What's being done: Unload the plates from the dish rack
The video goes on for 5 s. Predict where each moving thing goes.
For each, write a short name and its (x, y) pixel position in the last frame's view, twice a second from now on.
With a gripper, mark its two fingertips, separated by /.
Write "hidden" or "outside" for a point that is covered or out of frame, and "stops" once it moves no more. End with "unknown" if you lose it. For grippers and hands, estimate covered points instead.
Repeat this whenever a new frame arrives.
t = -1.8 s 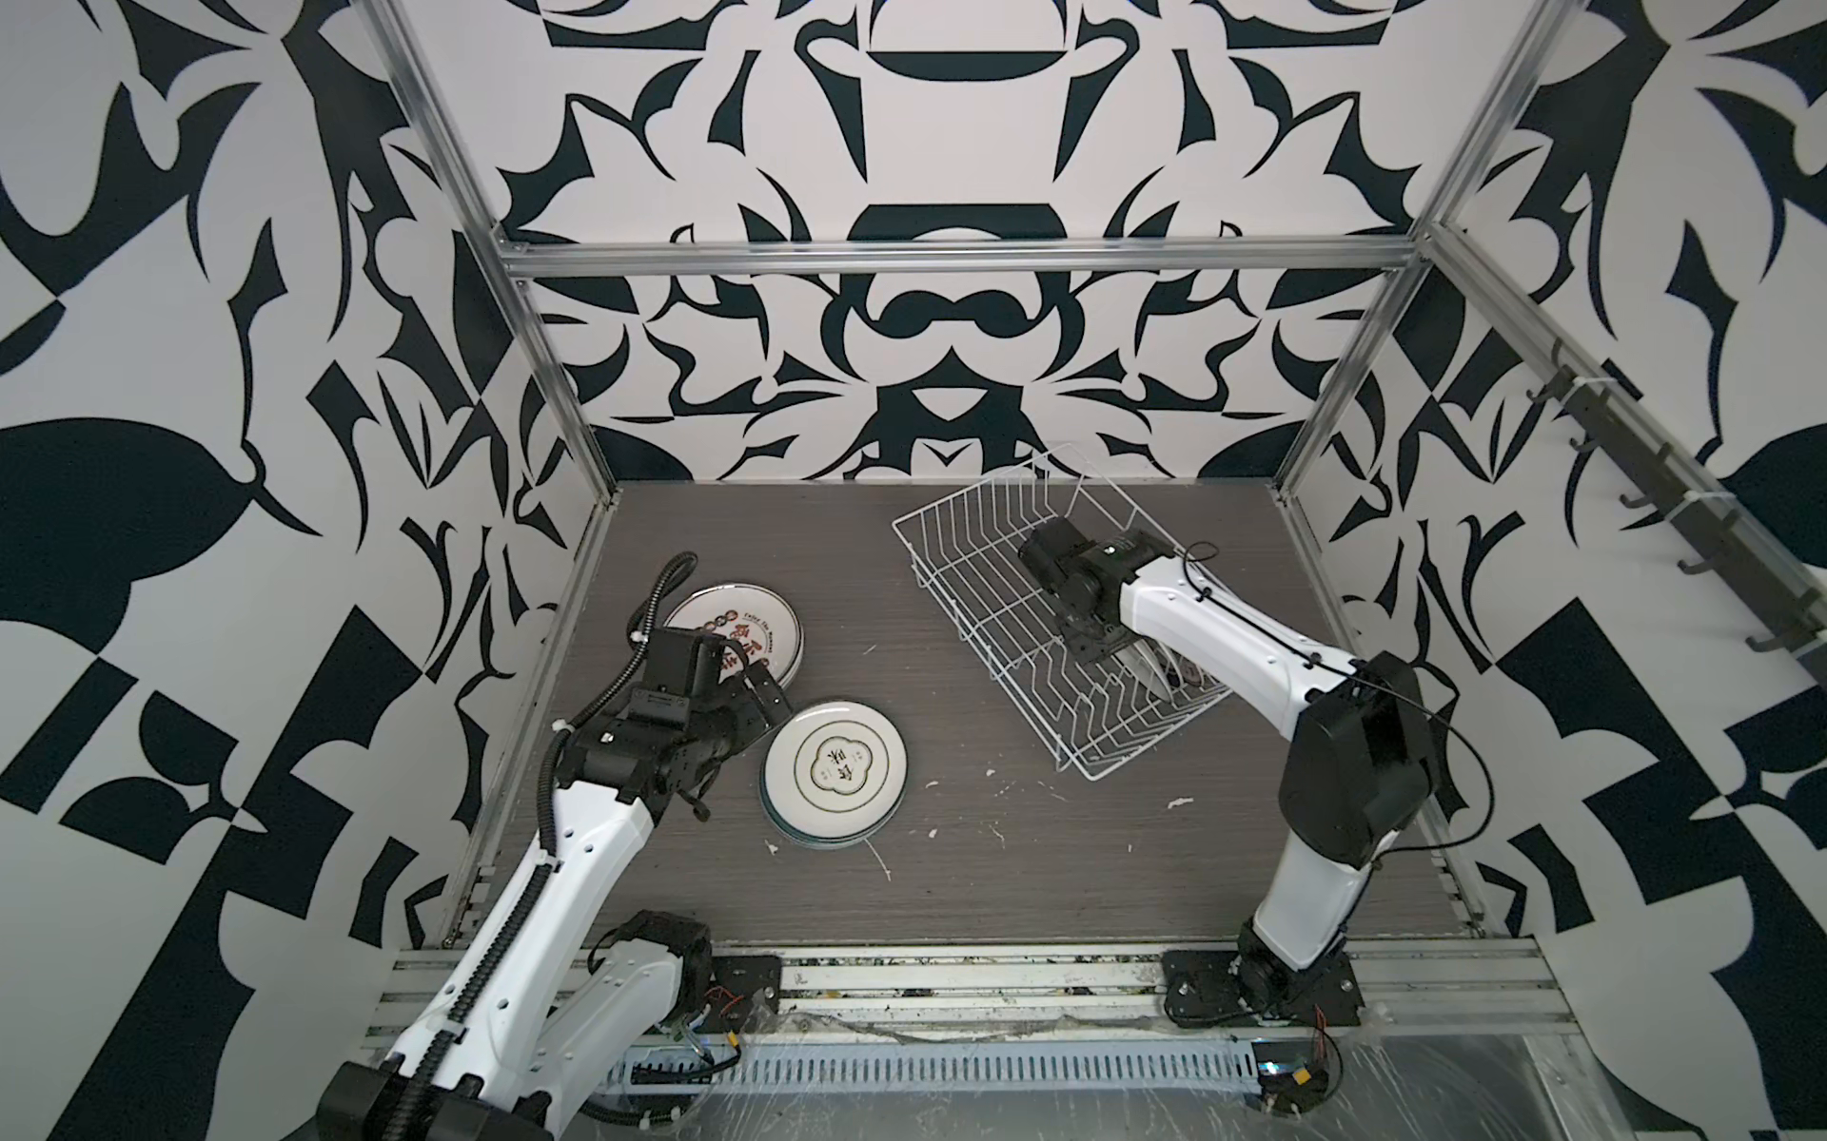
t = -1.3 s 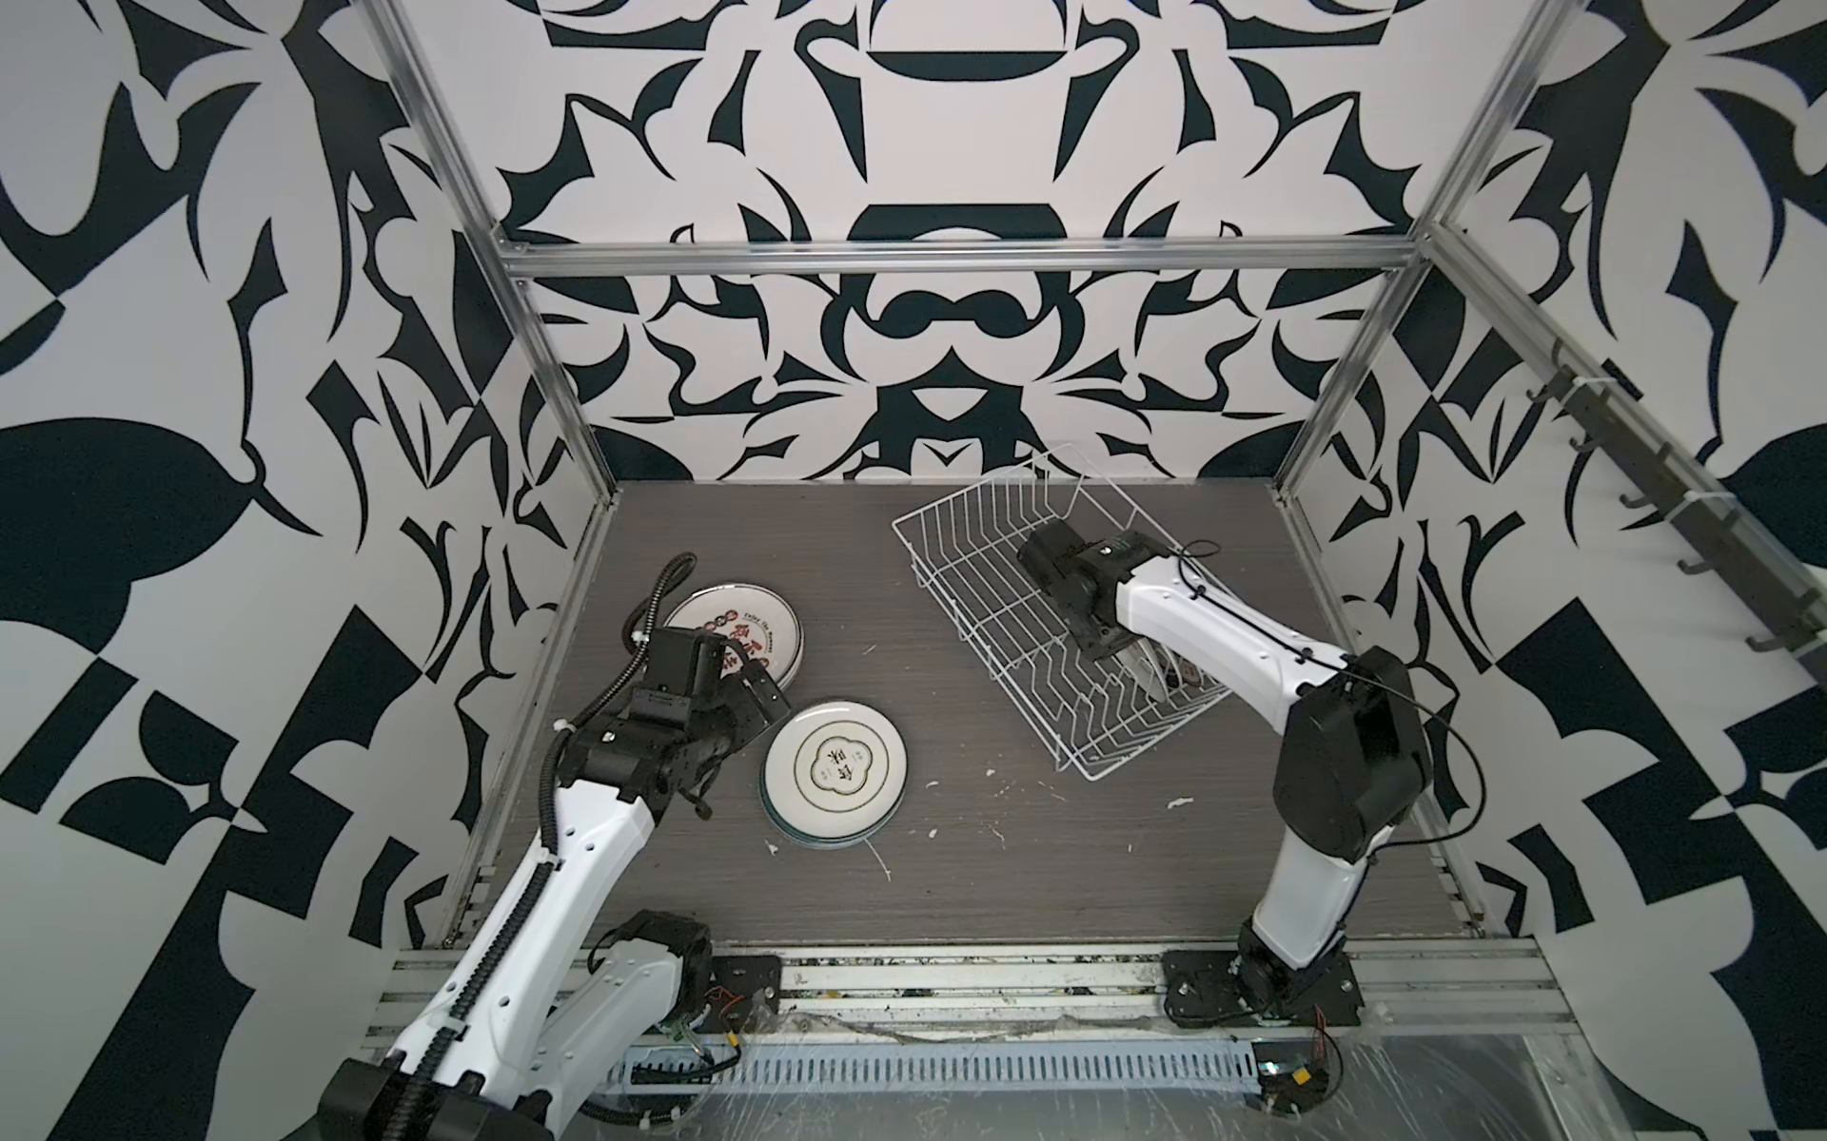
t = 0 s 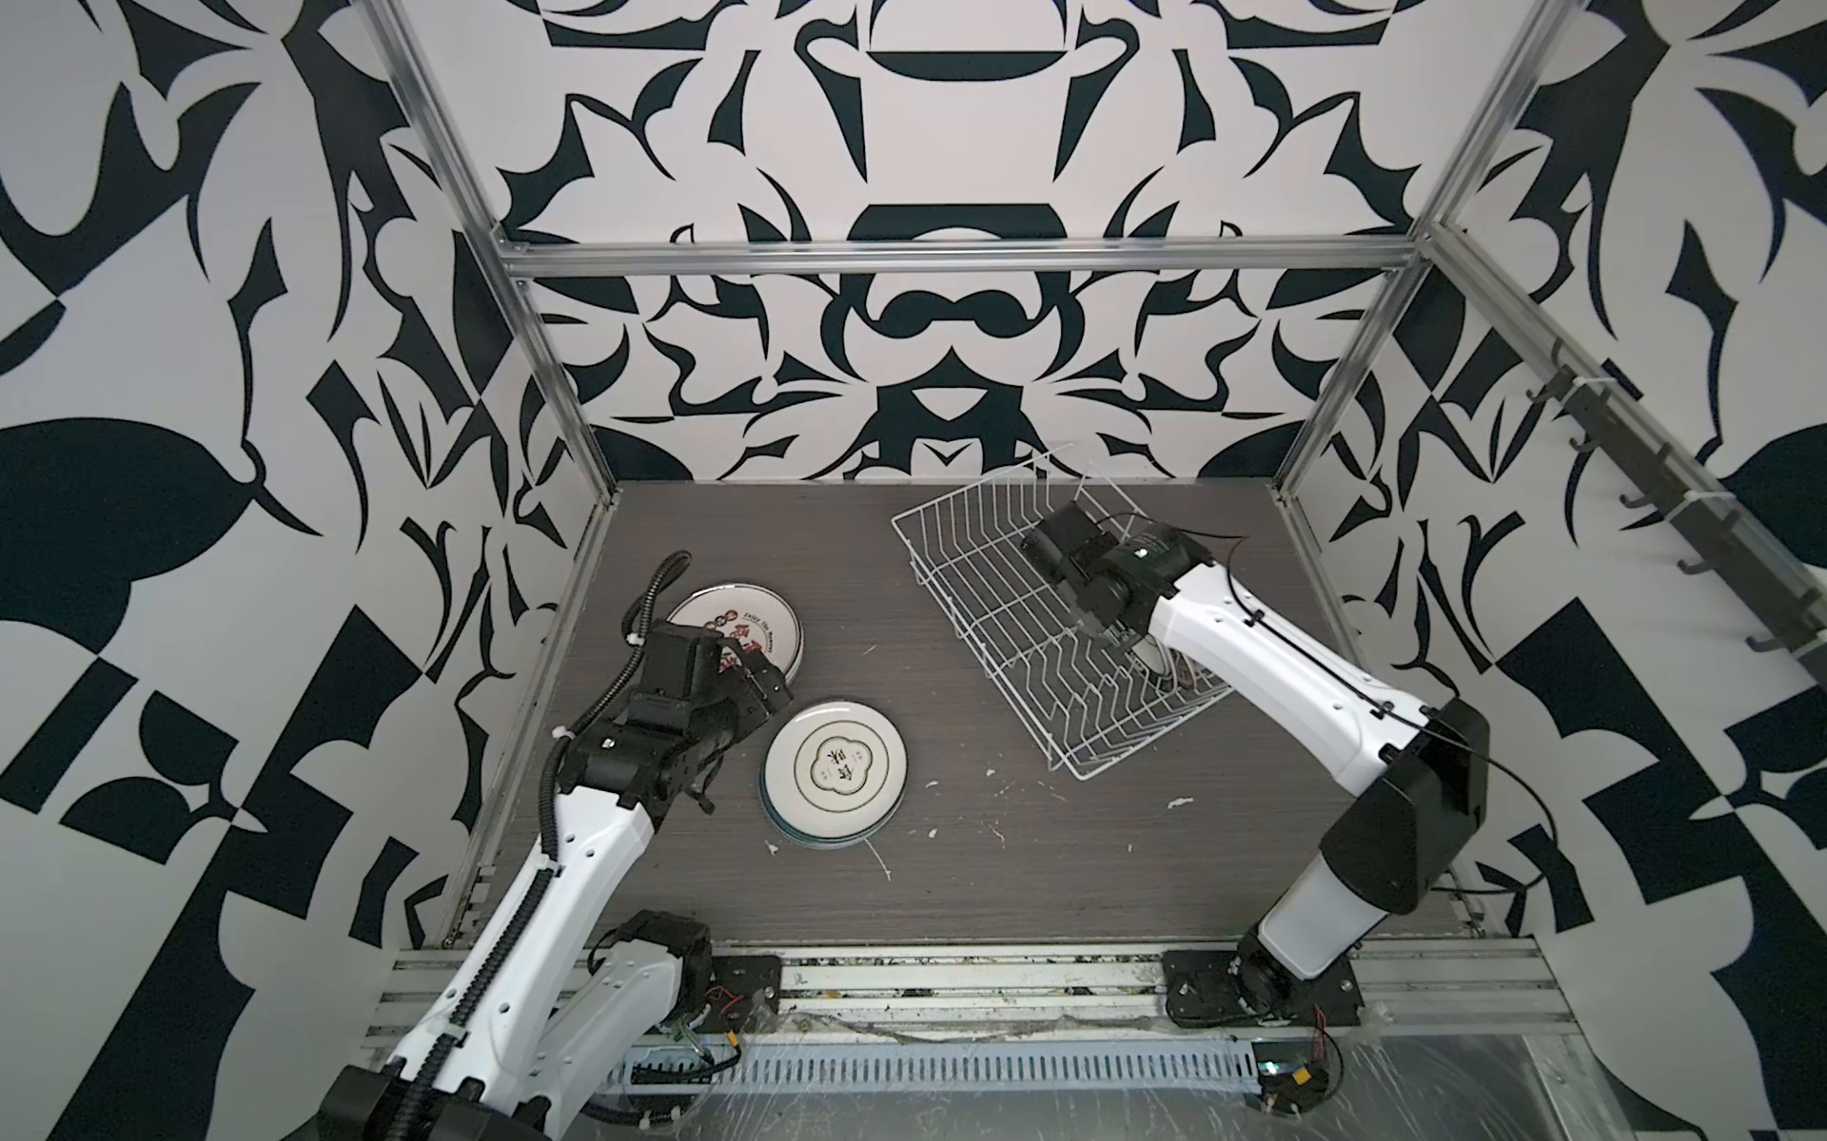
white plate with black outline pattern: (1116, 619) (1085, 593) (983, 630) (905, 656) (871, 657) (858, 666) (843, 701) (825, 736) (818, 750) stops
robot's left gripper: (718, 724)/(781, 676) (738, 723)/(800, 678) (769, 710)/(824, 669) (797, 708)/(842, 672) (821, 690)/(838, 675) (819, 685)/(828, 677) (804, 717)/(808, 714) (787, 747)/(791, 743) (781, 766)/(786, 763) (782, 767)/(787, 763) (770, 780)/(790, 763)
robot's right gripper: (1133, 596)/(1138, 594) (1109, 586)/(1114, 585) (1019, 635)/(1023, 635) (949, 658)/(952, 660) (906, 668)/(909, 671) (902, 668)/(906, 673) (913, 666)/(951, 681) (978, 651)/(1054, 647) (1000, 661)/(1077, 652) stops

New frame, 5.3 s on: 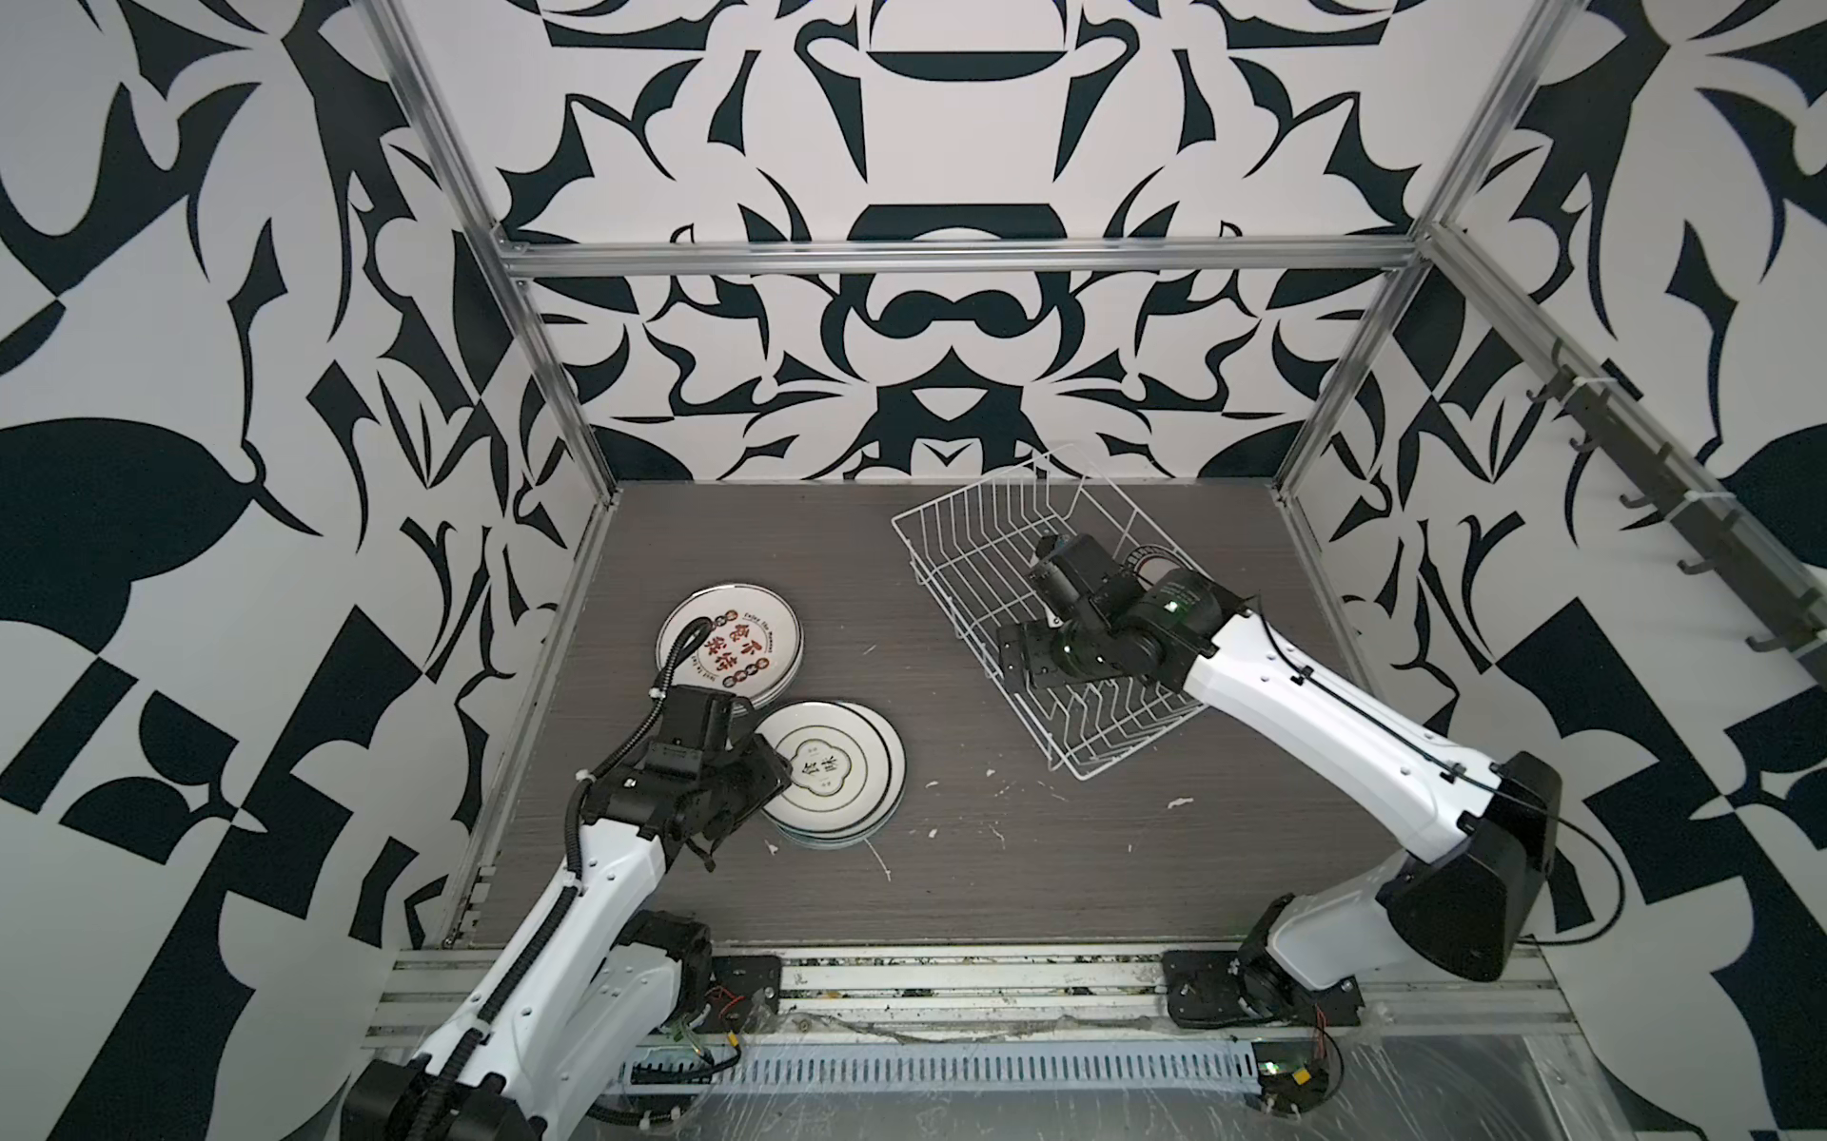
plate with green and red rim: hidden hidden hidden hidden (1133, 633) (1133, 633) (1133, 633) (1133, 633) (1135, 628) (1130, 607) (1083, 606)
robot's left gripper: (759, 791)/(789, 766) (754, 800)/(790, 771) (752, 789)/(797, 752) (738, 747)/(791, 709) (715, 732)/(781, 693) (704, 738)/(774, 697) (696, 729)/(767, 687) (683, 727)/(754, 682) stops
robot's right gripper: (1002, 663)/(1080, 651) (1000, 660)/(1078, 648) (1011, 662)/(1088, 649) (1064, 652)/(1141, 628) (1082, 652)/(1155, 622) (1091, 646)/(1144, 623) (1121, 635)/(1145, 624) (1143, 628)/(1148, 625) (1147, 626)/(1151, 624) (1156, 607)/(1161, 605) (1133, 595)/(1138, 594)

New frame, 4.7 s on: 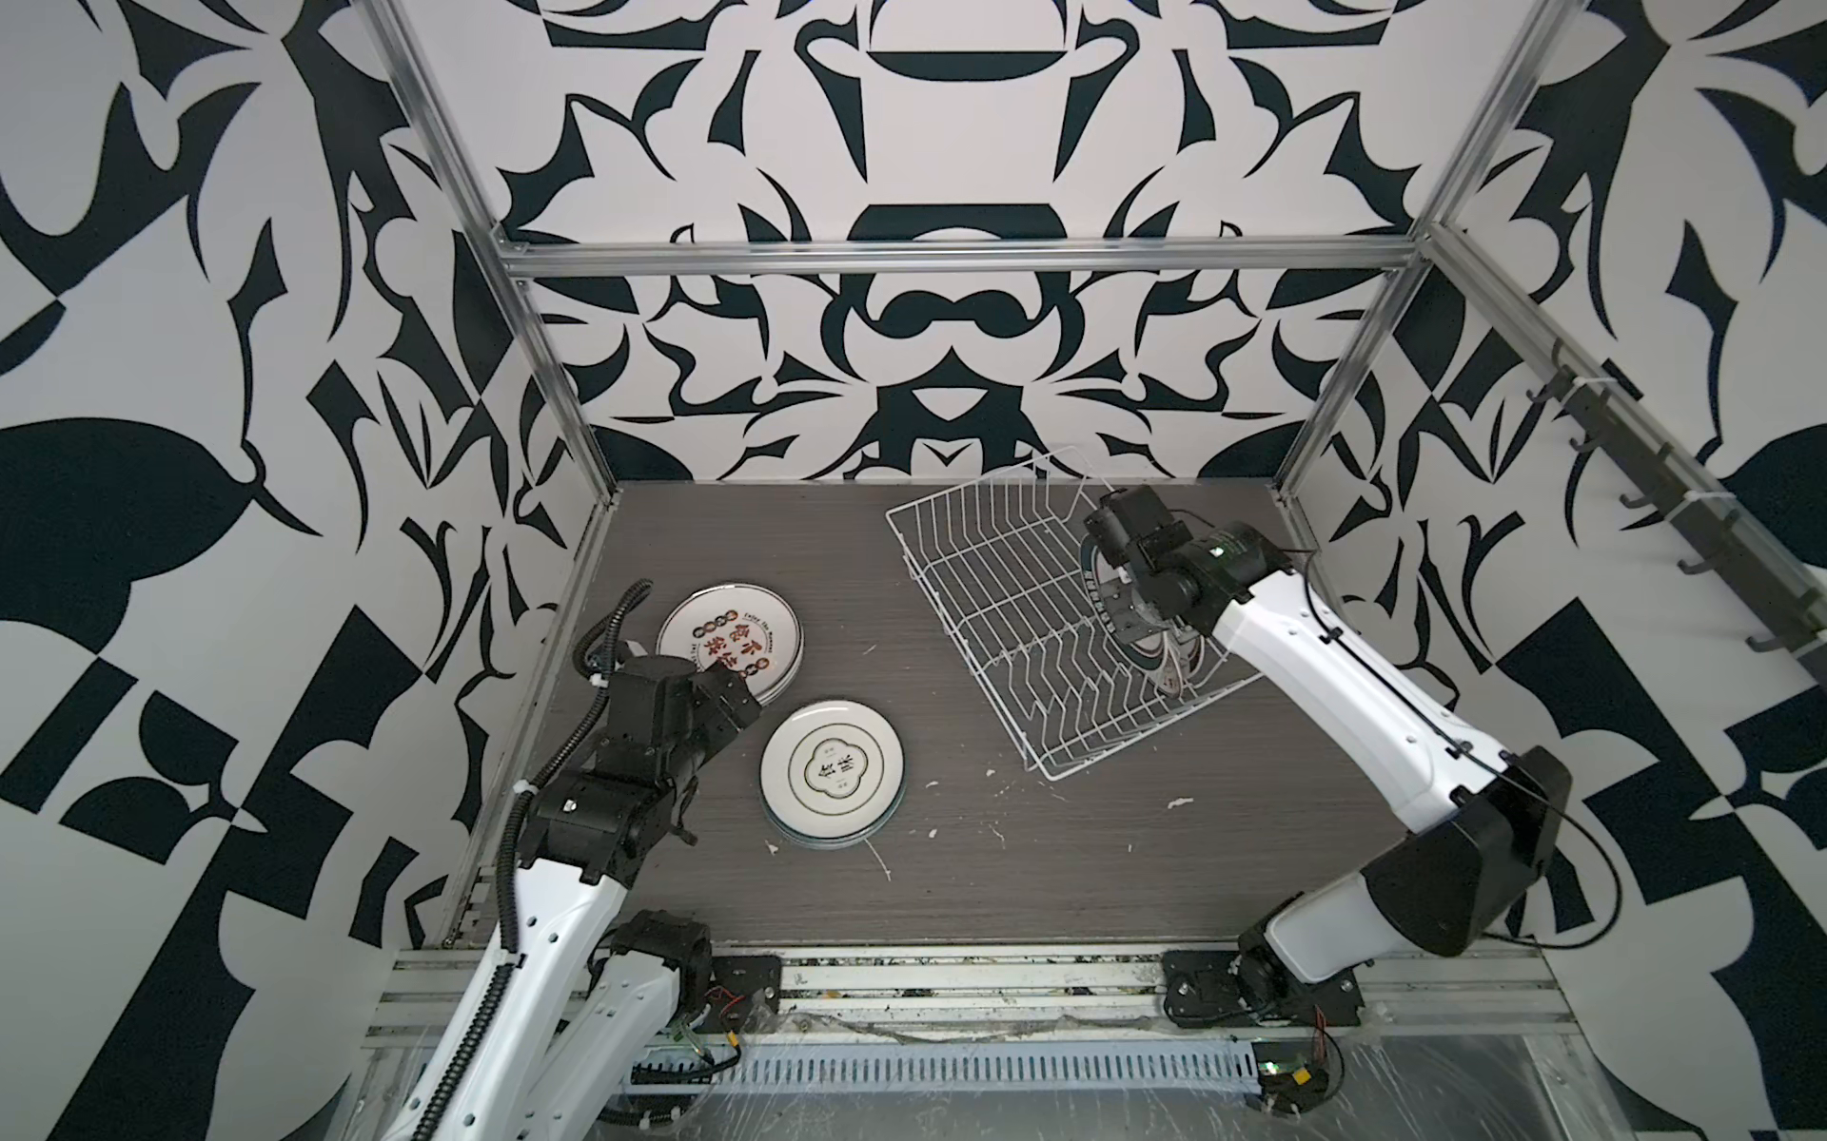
plate with green and red rim: (1128, 599) (1054, 611) (980, 623) (905, 643) (864, 652) (855, 656) (851, 664) (843, 677) (830, 691) (812, 709) (805, 731)
robot's left gripper: (674, 732)/(739, 678) (704, 726)/(766, 676) (765, 706)/(817, 664) (793, 698)/(839, 658) (814, 686)/(833, 669) (817, 670)/(823, 663) (813, 678)/(818, 674) (804, 683)/(808, 680) (790, 697)/(795, 693) (771, 719)/(776, 714) (767, 738)/(772, 733)
robot's right gripper: (1148, 600)/(1154, 598) (1107, 596)/(1112, 595) (1023, 633)/(1026, 635) (943, 660)/(946, 662) (899, 674)/(902, 677) (895, 671)/(897, 674) (890, 693)/(902, 704) (885, 686)/(904, 703) (907, 679)/(939, 694) (976, 642)/(1051, 635) (1025, 643)/(1107, 626)

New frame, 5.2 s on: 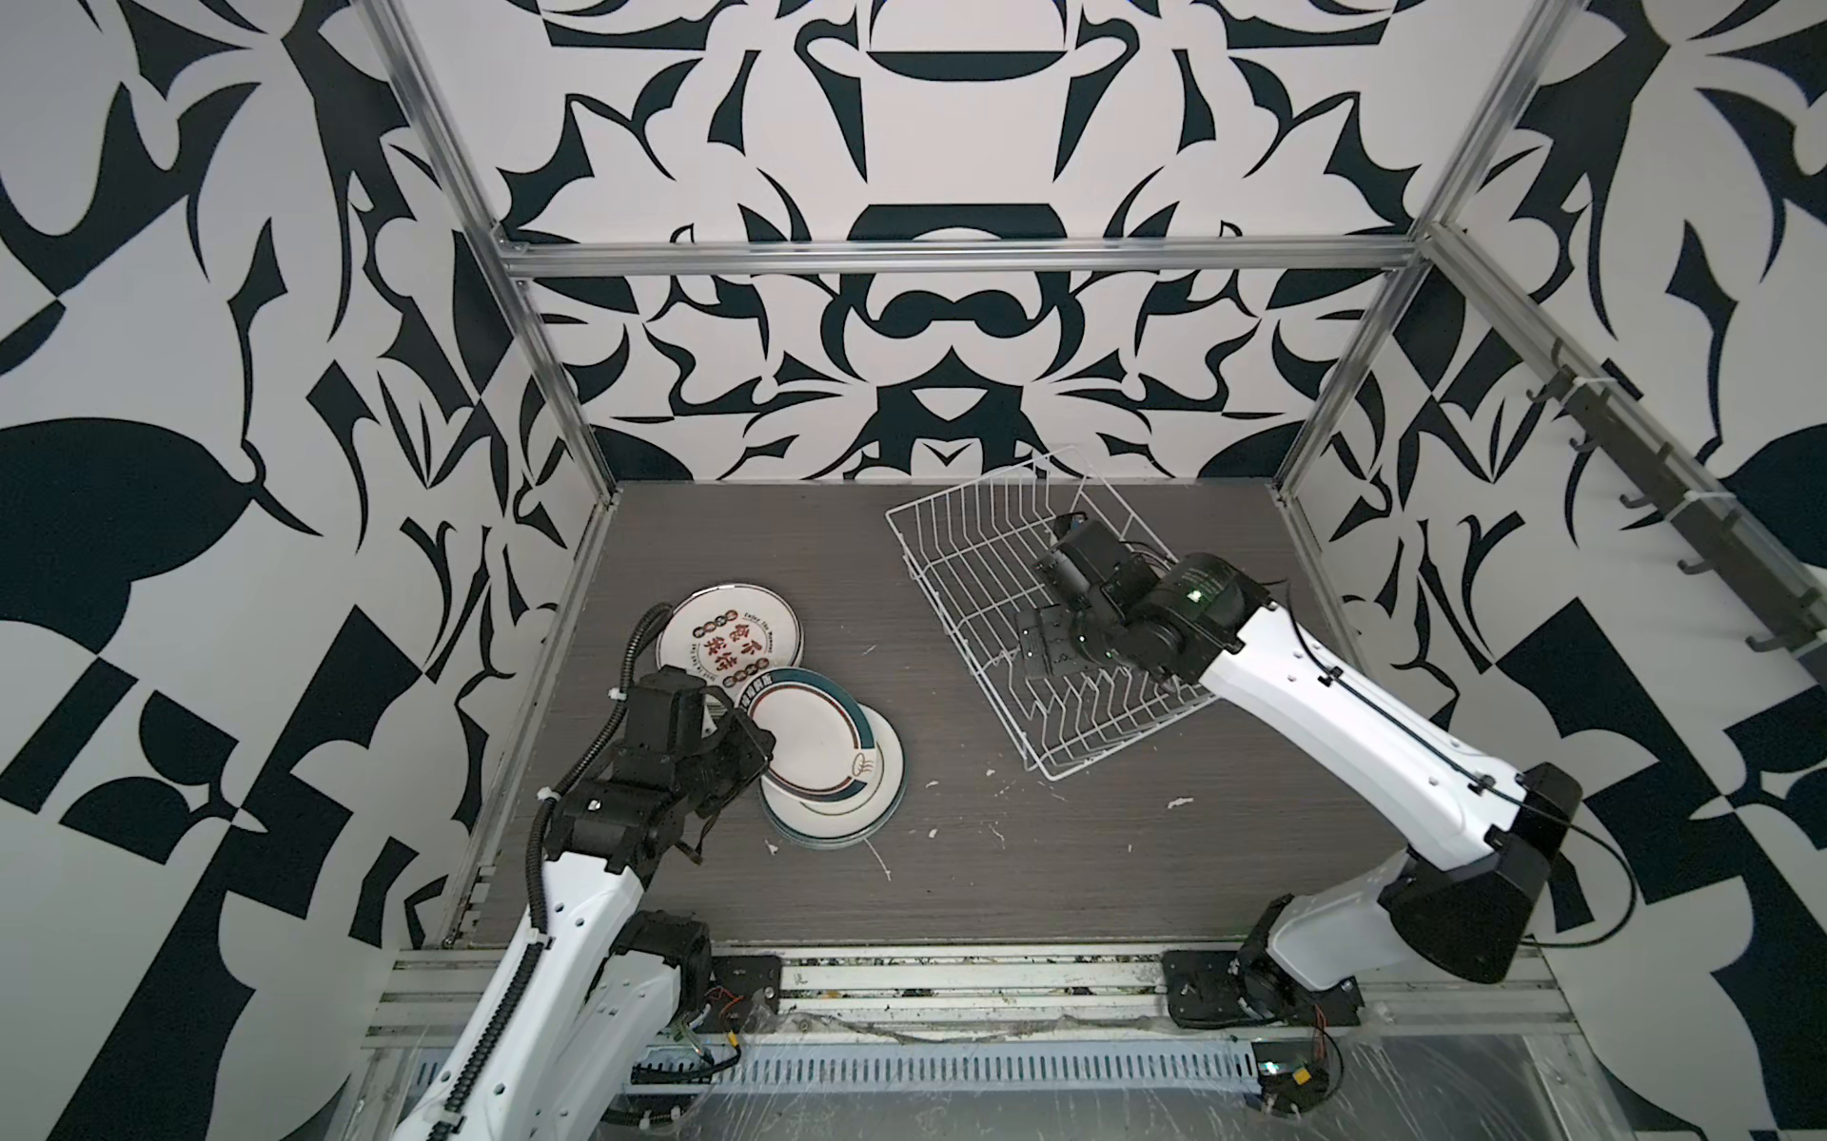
plate with green and red rim: (805, 739) (807, 746) (810, 750) (813, 755) (816, 758) (819, 761) stops
robot's left gripper: (767, 743)/(772, 738) (769, 756)/(774, 751) (771, 760)/(776, 755) (766, 766)/(780, 752) (759, 776)/(783, 750) (758, 782)/(787, 752) (759, 783)/(791, 750) (754, 791)/(799, 745) (751, 791)/(804, 736) (745, 770)/(799, 717) (729, 766)/(783, 712)
robot's right gripper: (1029, 642)/(1112, 625) (1031, 646)/(1114, 627) (1029, 649)/(1111, 630) (1028, 654)/(1109, 634) (1027, 657)/(1108, 637) (1030, 660)/(1110, 640) (1033, 661)/(1113, 641) (1034, 663)/(1114, 643) (1038, 660)/(1118, 641) (1082, 654)/(1162, 630) (1099, 650)/(1161, 621)

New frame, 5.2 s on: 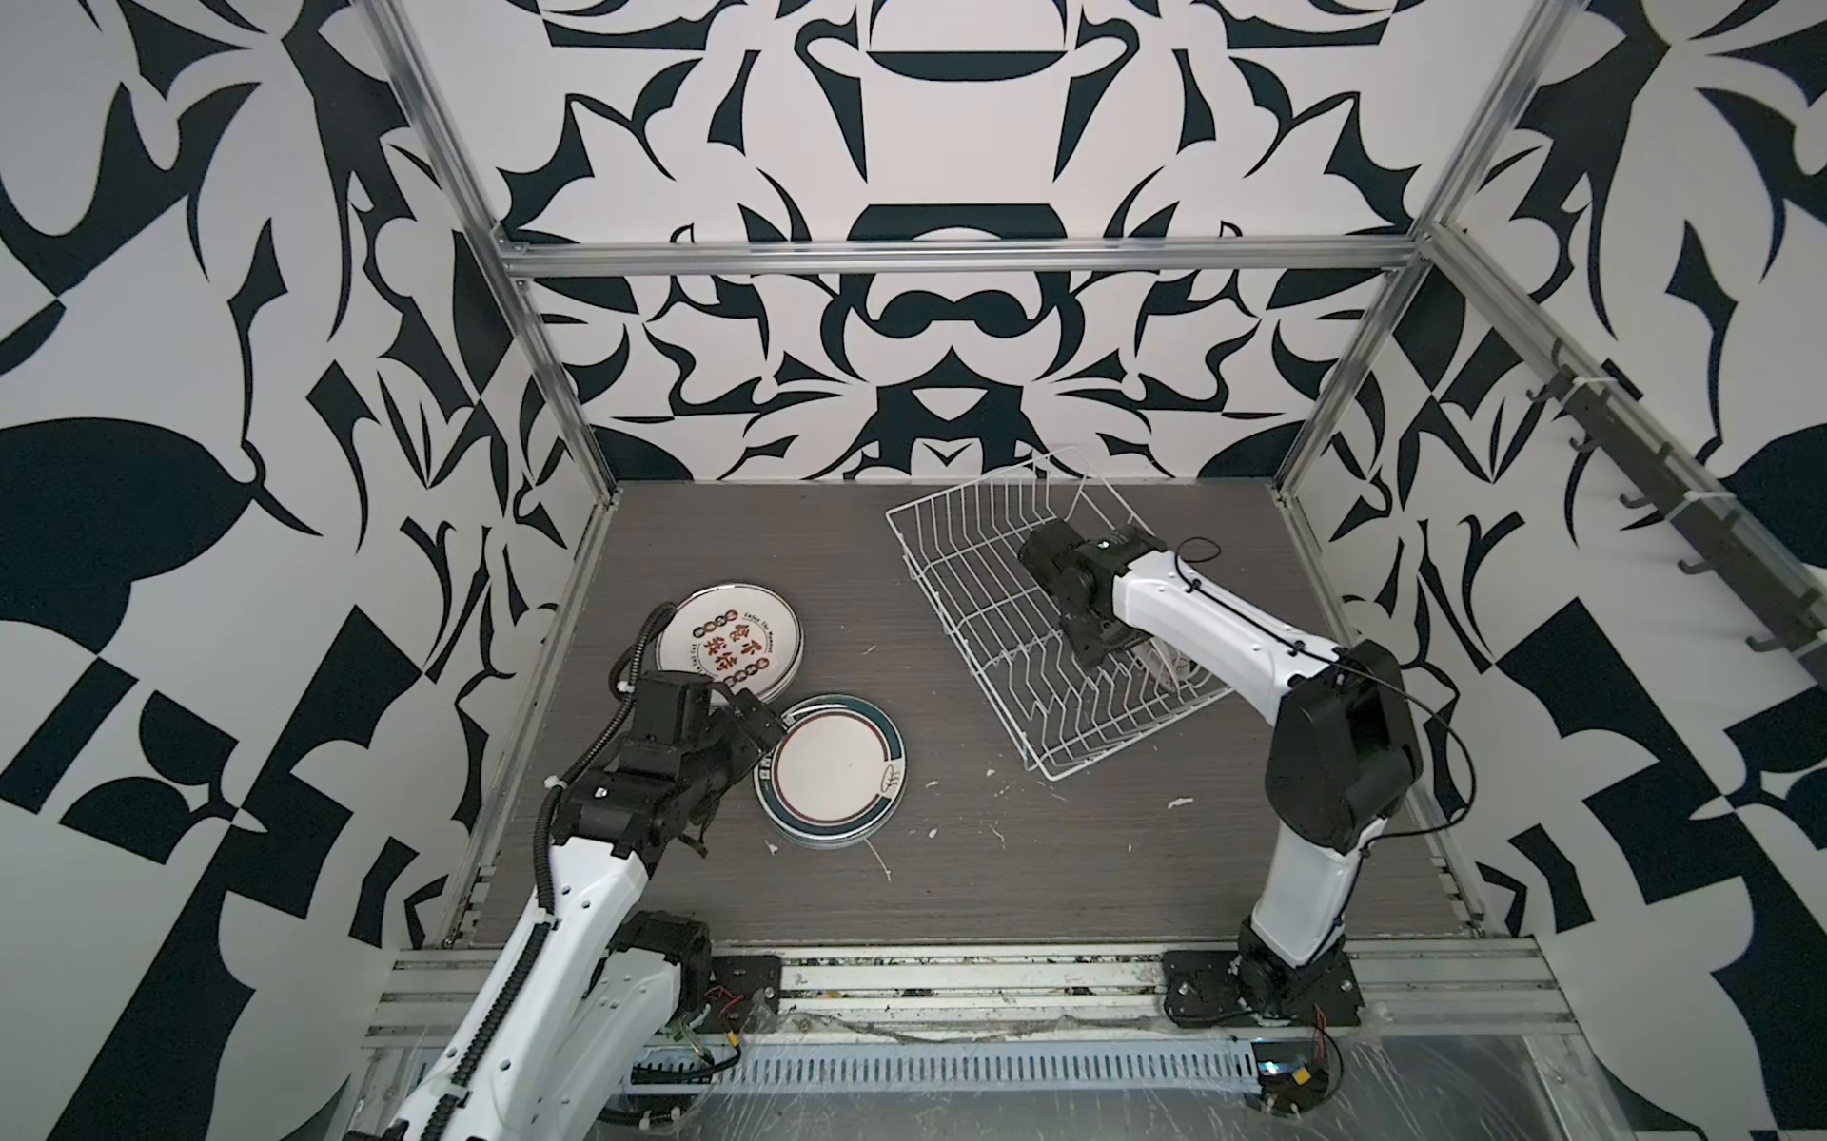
plate with orange sunburst: (1139, 633) (1139, 633) (1139, 633) (1142, 619) (1117, 584) (1034, 592) (954, 638) (885, 659) (866, 659) (858, 664) (850, 688)
robot's left gripper: (721, 771)/(776, 714) (697, 781)/(755, 722) (688, 778)/(746, 718) (686, 777)/(746, 719) (690, 775)/(751, 719) (729, 747)/(787, 697) (771, 715)/(820, 669) (802, 698)/(831, 667) (817, 685)/(827, 674) (815, 679)/(819, 675) (802, 702)/(806, 699)
robot's right gripper: (1105, 646)/(1152, 622) (1128, 627)/(1146, 619) (1143, 625)/(1149, 622) (1149, 611)/(1154, 609) (1139, 587)/(1145, 585) (1062, 606)/(1067, 606) (989, 646)/(992, 649) (920, 669)/(923, 672) (904, 668)/(906, 671) (896, 672)/(904, 681) (904, 674)/(938, 695)

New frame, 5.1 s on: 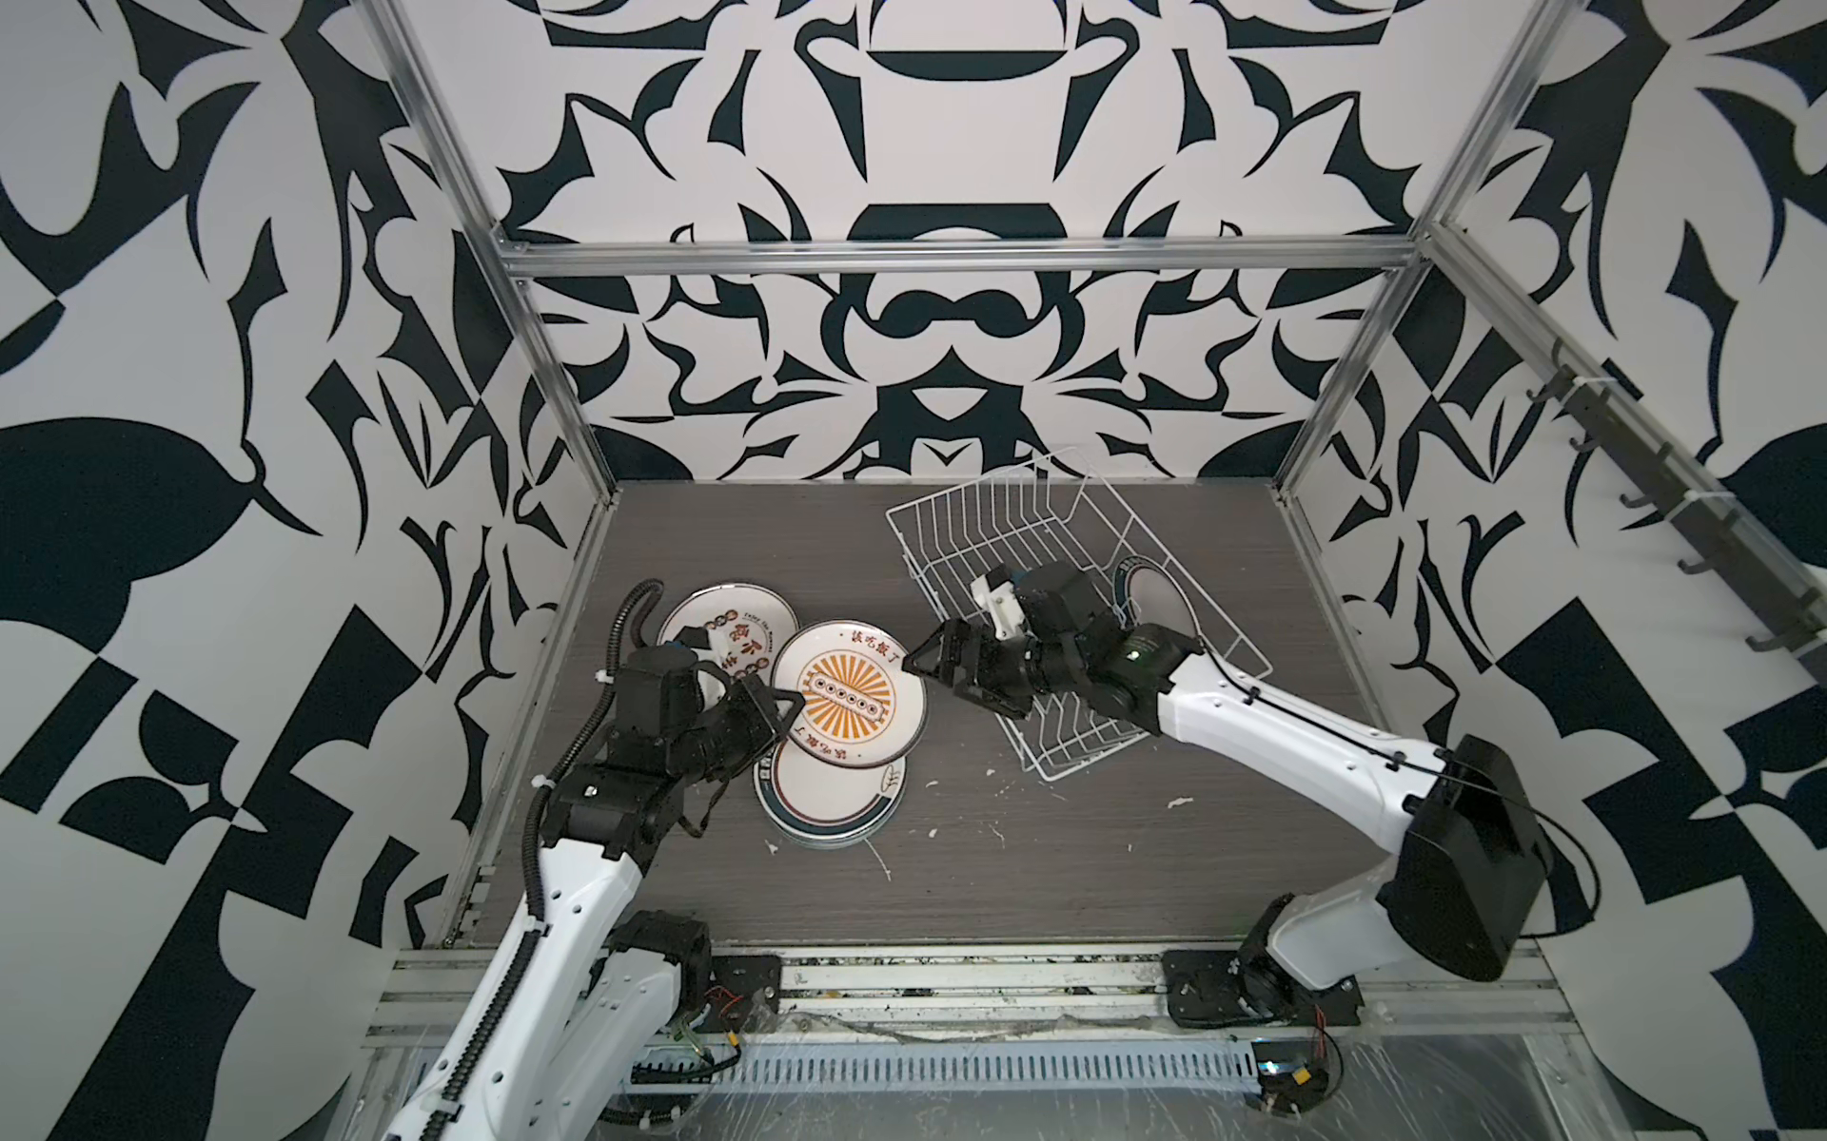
plate with orange sunburst: (848, 693) (825, 722) (811, 742) (814, 753) (814, 756) (814, 762) (816, 764) stops
robot's left gripper: (799, 704)/(802, 700) (775, 731)/(779, 727) (764, 747)/(769, 743) (765, 757)/(770, 753) (765, 759)/(772, 753) (755, 776)/(775, 758) (753, 786)/(781, 762) (751, 791)/(786, 760) (748, 791)/(794, 749) (734, 741)/(795, 695) (710, 736)/(778, 693)
robot's right gripper: (905, 665)/(954, 690) (966, 646)/(1039, 652) (1015, 645)/(1095, 643) (1035, 645)/(1119, 641) (1031, 646)/(1114, 641) (1026, 647)/(1108, 642) (1027, 653)/(1109, 647) (1025, 655)/(1106, 649) (1029, 659)/(1110, 651) (1114, 630)/(1198, 622) (1142, 612)/(1222, 604)

